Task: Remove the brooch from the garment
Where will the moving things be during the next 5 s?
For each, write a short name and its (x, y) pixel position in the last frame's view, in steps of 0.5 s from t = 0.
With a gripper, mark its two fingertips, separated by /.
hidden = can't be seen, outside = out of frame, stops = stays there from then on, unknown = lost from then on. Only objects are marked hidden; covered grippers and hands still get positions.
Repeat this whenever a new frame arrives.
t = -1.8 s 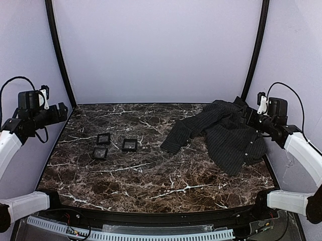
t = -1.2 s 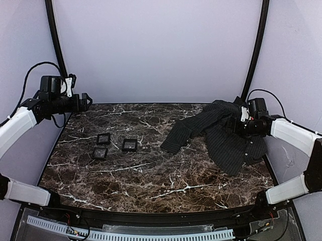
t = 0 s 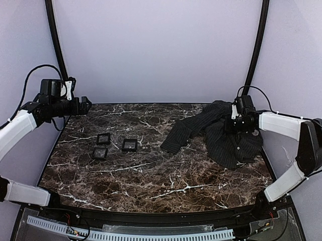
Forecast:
dark pinstriped shirt: (221, 132) (206, 148) (194, 161) (193, 165) (193, 165) (193, 165) (193, 165) (191, 159) (189, 155) stops
round white-backed brooch: hidden hidden hidden (218, 160) (218, 160) (218, 160) (218, 160) (215, 163) (209, 165) (203, 166) (203, 166)
orange and yellow flower brooch: hidden (236, 131) (222, 142) hidden (221, 144) (221, 144) (222, 144) (223, 149) (222, 154) (219, 158) hidden
left gripper: (92, 105)/(91, 103) (96, 108)/(95, 106) (106, 114)/(106, 112) (117, 130)/(117, 128) (154, 171)/(154, 169) (166, 178)/(166, 174) (172, 180)/(172, 176) (164, 156)/(164, 154) (158, 135)/(157, 133) (151, 125)/(150, 123) (129, 128)/(129, 126)
right gripper: (224, 129)/(224, 127) (192, 170)/(191, 167) (164, 186)/(163, 184) (193, 142)/(194, 137) (223, 130)/(223, 125) (229, 132)/(229, 127) (233, 133)/(233, 130) (236, 136)/(236, 134) (231, 137)/(231, 134) (220, 140)/(221, 136) (199, 164)/(199, 159)

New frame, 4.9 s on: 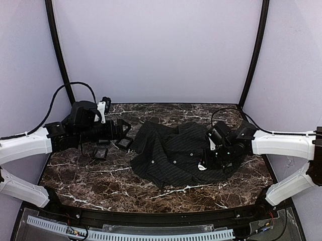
dark pinstriped shirt: (187, 154) (187, 154) (186, 154) (186, 154) (187, 154) (187, 154) (183, 153) (180, 154) (178, 158) (180, 160) (180, 160)
round white-backed brooch: (203, 166) hidden hidden hidden hidden hidden (203, 152) (190, 151) (186, 154) (185, 163) (176, 170)
orange and yellow flower brooch: hidden hidden hidden (224, 160) (226, 159) (226, 159) hidden (199, 153) (196, 160) (194, 166) (191, 167)
left gripper: (131, 128)/(130, 126) (123, 131)/(123, 129) (122, 132)/(121, 130) (120, 133)/(120, 131) (120, 133)/(120, 131) (122, 131)/(121, 129) (139, 122)/(139, 120) (153, 133)/(153, 131) (166, 153)/(168, 149) (167, 154)/(170, 149) (153, 158)/(155, 154)
right gripper: (199, 164)/(199, 159) (200, 167)/(200, 163) (200, 167)/(200, 163) (200, 166)/(200, 163) (202, 166)/(203, 162) (204, 164)/(205, 161) (201, 152)/(201, 149) (192, 150)/(192, 147) (190, 152)/(190, 149) (185, 160)/(184, 158) (176, 166)/(173, 164)

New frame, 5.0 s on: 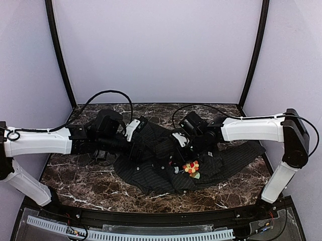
dark pinstriped shirt: (180, 160) (180, 160) (180, 160) (180, 160) (180, 160) (177, 163) (175, 167) (174, 170) stops
round white-backed brooch: (176, 170) (175, 169) (175, 168) (175, 168) (174, 167) (175, 166) (177, 170) (178, 168) (178, 166) (175, 158) (175, 144)
orange and yellow flower brooch: (191, 167) (190, 165) (189, 164) (189, 164) hidden (187, 170) (188, 175) (186, 177) (187, 176) (186, 170) (187, 161)
left gripper: (153, 158)/(155, 154) (157, 155)/(159, 152) (160, 154)/(161, 152) (160, 154)/(162, 152) (162, 156)/(163, 153) (168, 162)/(169, 159) (172, 166)/(173, 162) (174, 166)/(176, 162) (175, 165)/(176, 162) (173, 158)/(174, 156) (173, 144)/(173, 142)
right gripper: (176, 166)/(173, 164) (179, 171)/(178, 167) (180, 174)/(180, 170) (178, 172)/(178, 169) (177, 170)/(177, 167) (179, 168)/(177, 165) (181, 171)/(179, 168) (181, 169)/(180, 167) (182, 167)/(180, 164) (181, 159)/(181, 156) (179, 152)/(179, 149)

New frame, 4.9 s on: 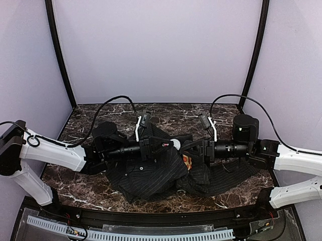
round white-backed brooch: (175, 145) (175, 144) (173, 144) (170, 154) (169, 160) (170, 161) (169, 161) (169, 155) (169, 143) stops
orange and yellow flower brooch: (187, 162) (186, 161) (187, 162) (188, 169) (188, 174) (188, 175) (186, 175) (184, 170) (186, 162) stops
left gripper: (173, 145)/(173, 143) (173, 144)/(173, 142) (170, 147)/(170, 144) (160, 150)/(162, 147) (160, 159)/(164, 155) (165, 161)/(167, 158) (167, 161)/(168, 158) (167, 156)/(168, 153) (167, 144)/(168, 141) stops
right gripper: (180, 152)/(181, 149) (175, 153)/(176, 150) (174, 152)/(175, 149) (174, 160)/(173, 157) (175, 165)/(174, 163) (175, 166)/(175, 164) (174, 166)/(173, 163) (173, 159)/(173, 156) (170, 149)/(171, 146) (168, 147)/(169, 144) (168, 147)/(168, 144)

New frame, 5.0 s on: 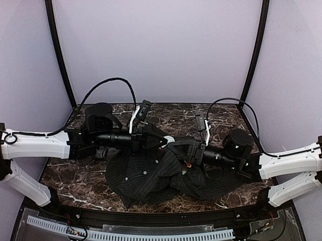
round white-backed brooch: (168, 141) (167, 141) (167, 143) (168, 144) (169, 147) (171, 150) (169, 146) (168, 144) (166, 144) (160, 137) (150, 122)
orange and yellow flower brooch: (187, 162) (186, 162) (185, 163) (183, 165) (181, 167) (182, 169) (182, 167) (183, 162) (186, 155) (189, 157) (190, 167)
left gripper: (167, 143)/(167, 140) (166, 143)/(166, 140) (166, 144)/(166, 141) (167, 146)/(167, 143) (168, 148)/(168, 145) (170, 150)/(170, 148) (168, 146)/(168, 144) (167, 145)/(167, 142) (166, 145)/(166, 142) (160, 137)/(160, 134) (150, 122)/(150, 120)
right gripper: (168, 147)/(168, 144) (167, 147)/(167, 144) (167, 148)/(167, 145) (167, 150)/(168, 147) (169, 150)/(169, 147) (176, 146)/(178, 140) (171, 157)/(172, 153) (171, 160)/(172, 157) (177, 153)/(178, 150) (180, 153)/(181, 150) (179, 158)/(181, 154)

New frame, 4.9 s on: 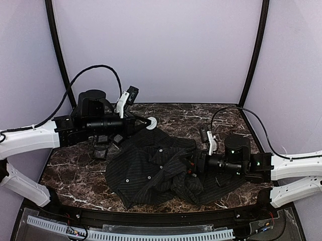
round white-backed brooch: (151, 123) (147, 112) (150, 119) (151, 120) (152, 121) (153, 122) (153, 122) (154, 124) (155, 126) (155, 129) (155, 130)
left gripper: (150, 124)/(151, 121) (145, 112)/(145, 110) (149, 119)/(149, 117) (150, 120)/(150, 118) (150, 121)/(150, 119) (151, 122)/(151, 119) (152, 122)/(152, 120) (153, 124)/(153, 121) (153, 126)/(153, 124) (153, 129)/(153, 126) (153, 130)/(153, 128)
right gripper: (181, 159)/(182, 156) (165, 144)/(168, 139) (154, 136)/(157, 129) (151, 131)/(154, 126) (150, 130)/(153, 126) (149, 130)/(152, 125) (149, 129)/(151, 125) (149, 130)/(151, 127) (150, 132)/(151, 129) (151, 134)/(152, 131) (151, 135)/(152, 132)

